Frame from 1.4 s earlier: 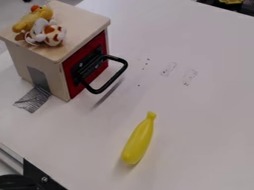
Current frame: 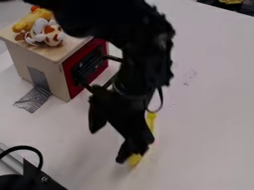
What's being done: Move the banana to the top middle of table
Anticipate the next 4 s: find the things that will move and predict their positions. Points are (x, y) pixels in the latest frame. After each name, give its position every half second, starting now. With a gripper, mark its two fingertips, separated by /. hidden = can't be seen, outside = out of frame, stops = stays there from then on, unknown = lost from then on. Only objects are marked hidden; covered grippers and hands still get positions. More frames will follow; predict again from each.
yellow toy banana: (139, 139) (141, 134) (139, 126) (132, 117) (127, 111) (125, 112) (122, 113) (151, 76) (180, 38)
black robot gripper: (92, 132)/(119, 161) (98, 137)/(116, 157) (111, 118)/(119, 126) (120, 91)/(131, 99) (121, 81)/(143, 100) (115, 104)/(134, 126) (112, 109)/(127, 125) (142, 73)/(157, 86) (172, 37)/(187, 47)

